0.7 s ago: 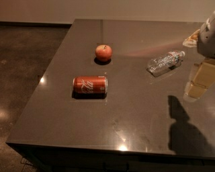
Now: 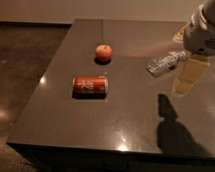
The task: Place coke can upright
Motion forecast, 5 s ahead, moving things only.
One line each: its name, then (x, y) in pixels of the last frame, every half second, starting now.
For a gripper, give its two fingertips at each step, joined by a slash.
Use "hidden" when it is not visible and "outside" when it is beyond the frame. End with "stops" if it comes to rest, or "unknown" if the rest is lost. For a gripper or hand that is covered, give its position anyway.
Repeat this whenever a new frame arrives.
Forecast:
robot gripper: (177, 95)/(174, 40) (156, 94)/(155, 40) (135, 93)/(136, 40) (115, 93)/(117, 41) (100, 97)/(102, 46) (93, 98)/(95, 51) (88, 100)/(91, 56) (85, 103)/(88, 61) (83, 100)/(86, 70) (82, 96)/(84, 76) (83, 91)/(86, 74)

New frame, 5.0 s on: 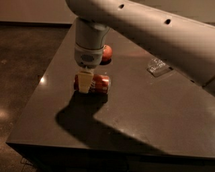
red coke can: (92, 84) (96, 79) (100, 75) (97, 73) (95, 74) (94, 75) (94, 76) (93, 77) (93, 78) (93, 79) (93, 81)
robot gripper: (83, 91)/(86, 74) (86, 85)/(89, 68) (89, 79)/(92, 62) (87, 77)/(90, 61) (85, 77)/(88, 61) (85, 76)/(89, 61) (86, 77)/(90, 62) (87, 78)/(90, 64) (87, 80)/(91, 65) (87, 82)/(91, 67) (87, 84)/(91, 69)

